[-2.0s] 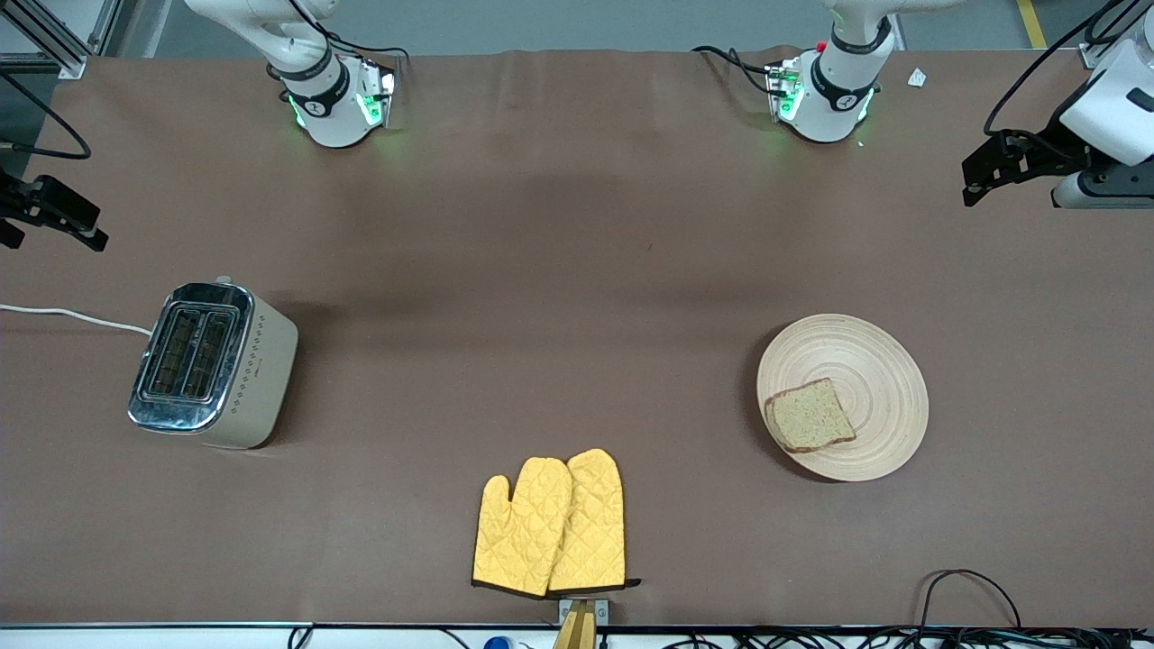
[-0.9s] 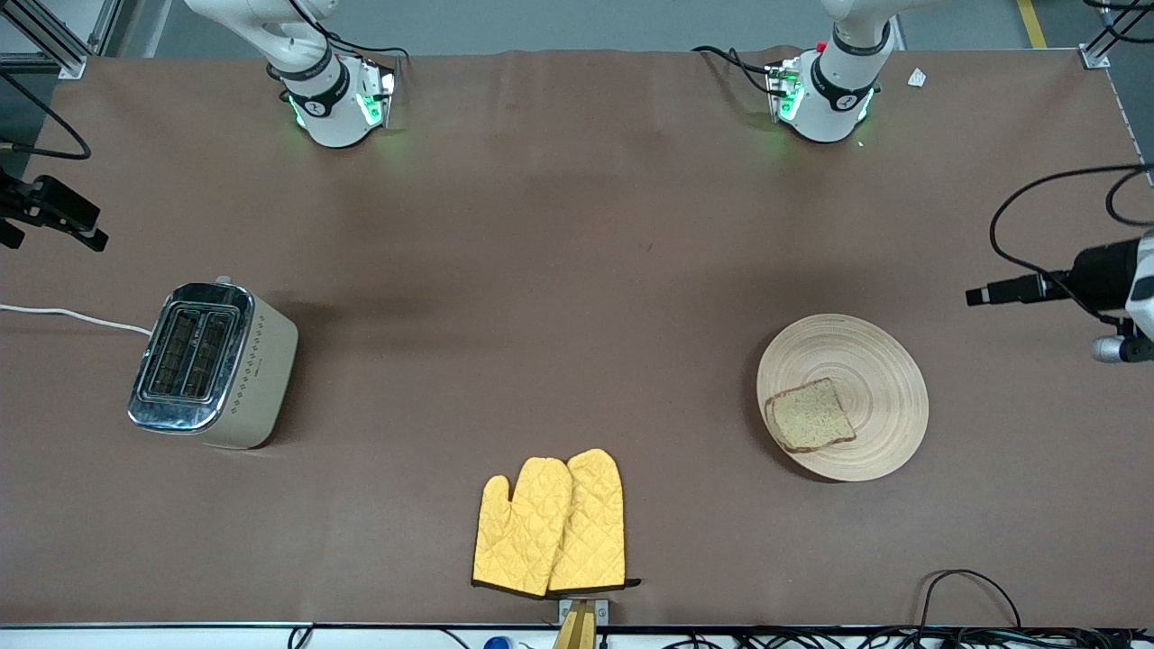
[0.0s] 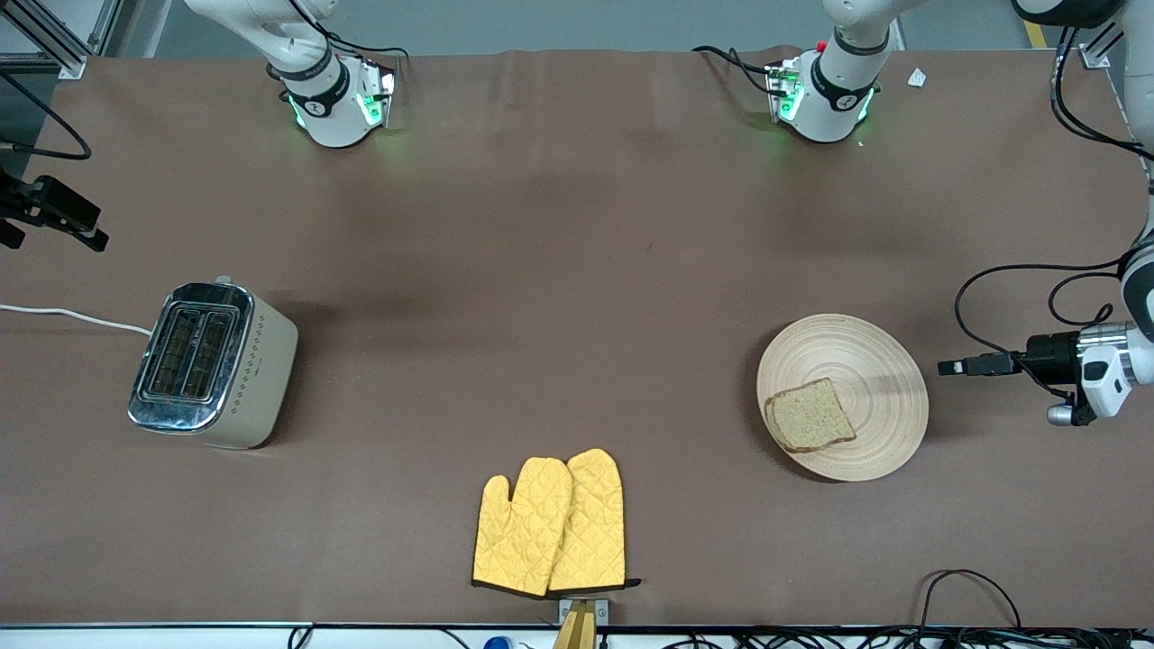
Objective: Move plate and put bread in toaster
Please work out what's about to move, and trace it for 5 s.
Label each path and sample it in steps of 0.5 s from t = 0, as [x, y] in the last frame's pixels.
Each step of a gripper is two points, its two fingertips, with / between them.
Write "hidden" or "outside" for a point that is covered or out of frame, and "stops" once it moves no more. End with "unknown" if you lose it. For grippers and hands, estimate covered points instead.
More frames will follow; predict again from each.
round wooden plate: [842, 397] [842, 397] [842, 397] [842, 397] [842, 397] [843, 401] [825, 407] [768, 402] [674, 369] [619, 352] [579, 343]
slice of bread: [810, 415] [810, 415] [810, 415] [810, 415] [810, 415] [809, 422] [791, 428] [728, 420] [630, 383] [575, 365] [538, 357]
robot's left gripper: [940, 369]/[960, 366] [925, 388]/[938, 381] [920, 397]/[930, 391] [907, 400]/[914, 396] [903, 402]/[907, 401] [905, 404]/[907, 404] [891, 410]/[893, 410] [846, 416]/[848, 418] [742, 387]/[745, 390] [625, 363]/[628, 366] [584, 349]/[587, 352]

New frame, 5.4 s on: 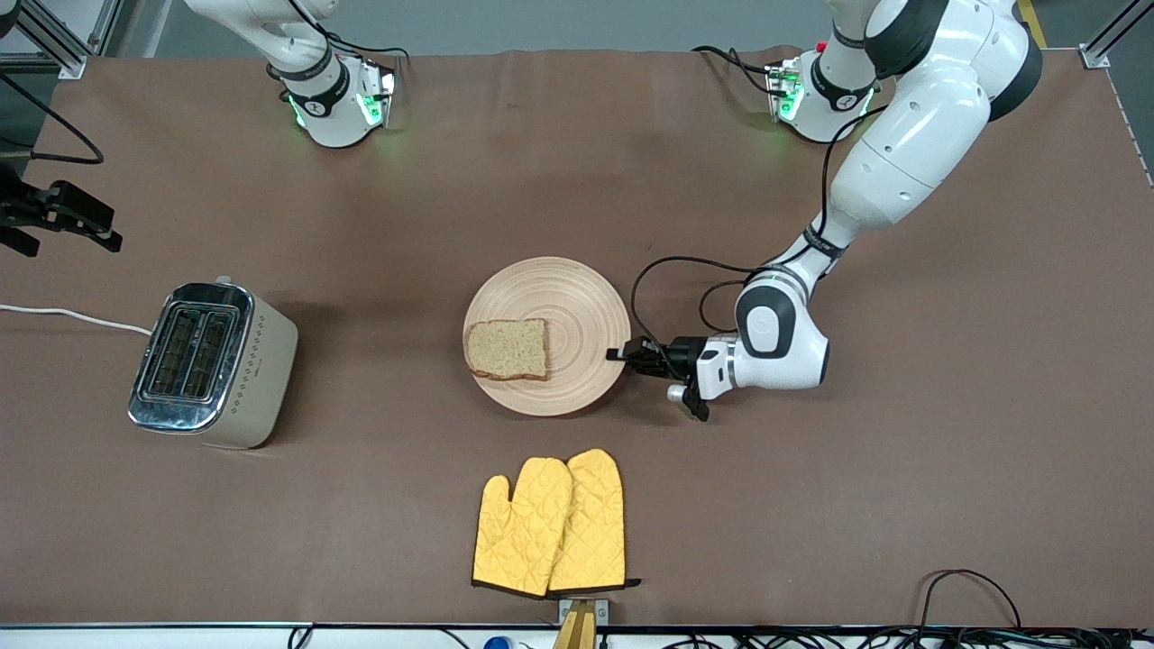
slice of bread: [507, 350] [510, 350] [514, 350] [514, 350] [514, 350] [514, 350] [515, 350] [518, 350] [516, 351] [487, 356] [450, 362]
robot's left gripper: [606, 353]/[609, 356] [608, 350]/[614, 356] [625, 361]/[643, 375] [716, 413]/[733, 422] [795, 425]/[817, 432] [838, 389]/[880, 389] [899, 311]/[964, 310] [971, 227]/[1051, 224] [964, 199]/[1044, 197] stops
robot's right gripper: [43, 251]/[119, 246] [145, 264]/[201, 255] [285, 291]/[333, 283] [398, 316]/[447, 306] [444, 338]/[492, 327] [451, 352]/[495, 342] [462, 359]/[493, 351] [475, 357]/[491, 354] [482, 356]/[483, 356] [460, 354]/[461, 354] [422, 354]/[423, 354]

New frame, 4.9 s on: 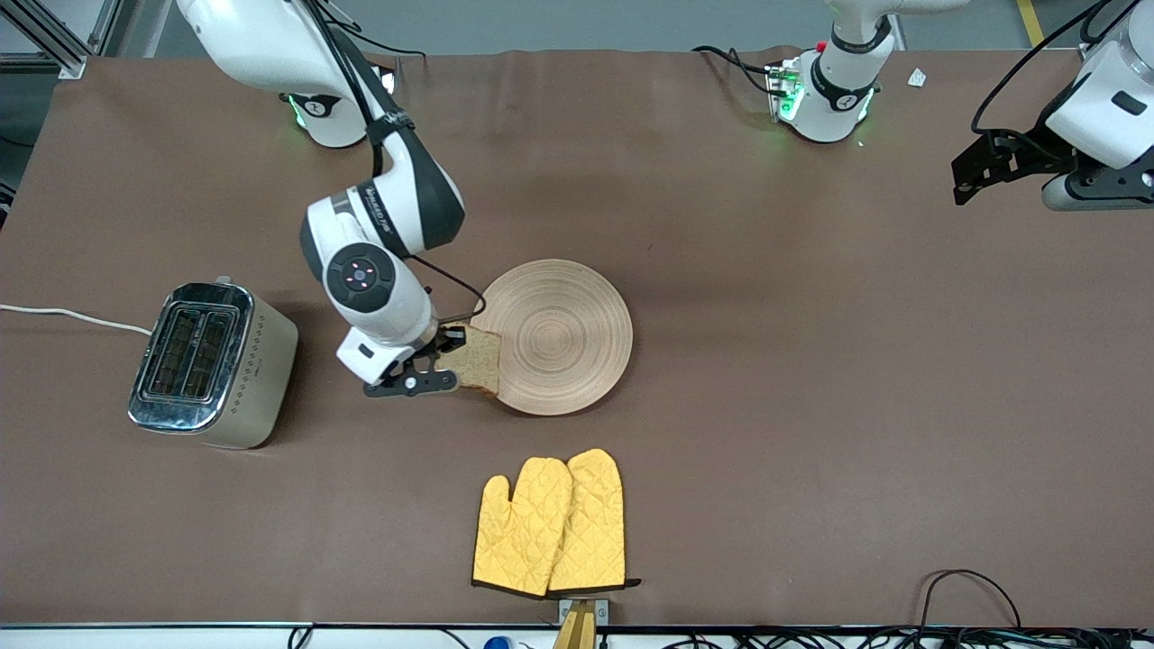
slice of bread: [462, 361] [365, 369] [260, 352] [192, 350] [192, 355] [193, 361] [197, 359] [202, 355] stops
robot's right gripper: [430, 353]/[431, 353] [329, 355]/[331, 355] [215, 346]/[217, 346] [136, 342]/[138, 341] [113, 347]/[116, 347] [124, 347]/[126, 347] [131, 335]/[133, 335] [136, 326]/[138, 326] [139, 319]/[141, 320] [121, 317]/[169, 323] [123, 309]/[195, 321]

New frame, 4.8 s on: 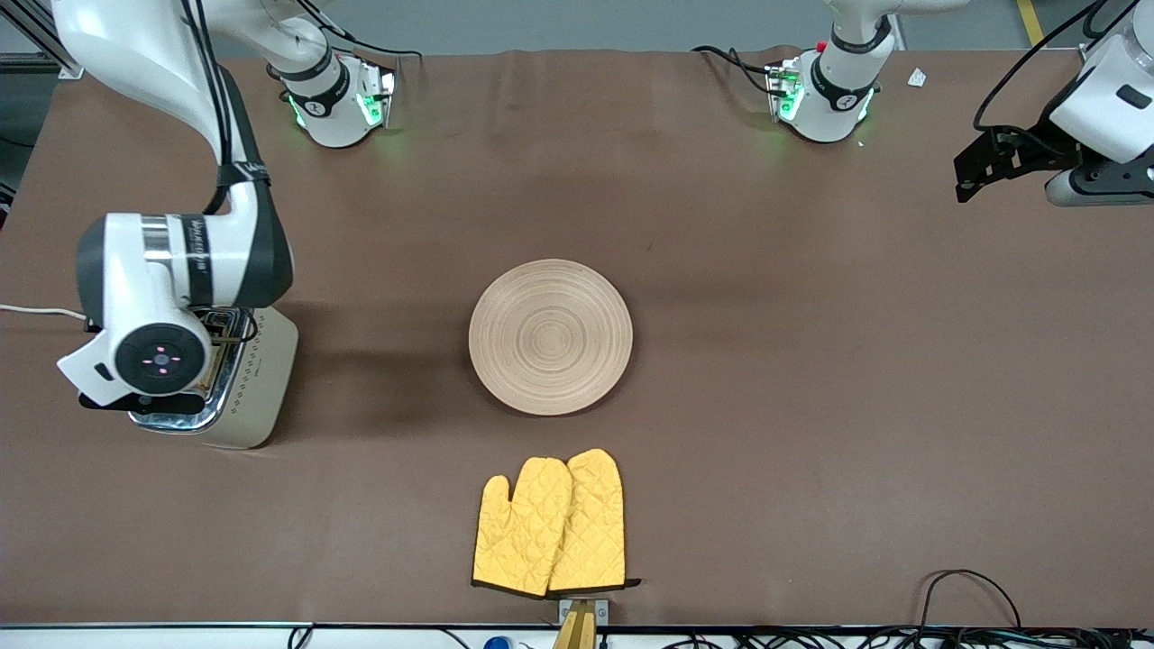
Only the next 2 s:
robot's right gripper: [119, 315]/[186, 324] [94, 302]/[160, 315] [28, 284]/[95, 295] [37, 241]/[102, 250] [18, 231]/[86, 238]

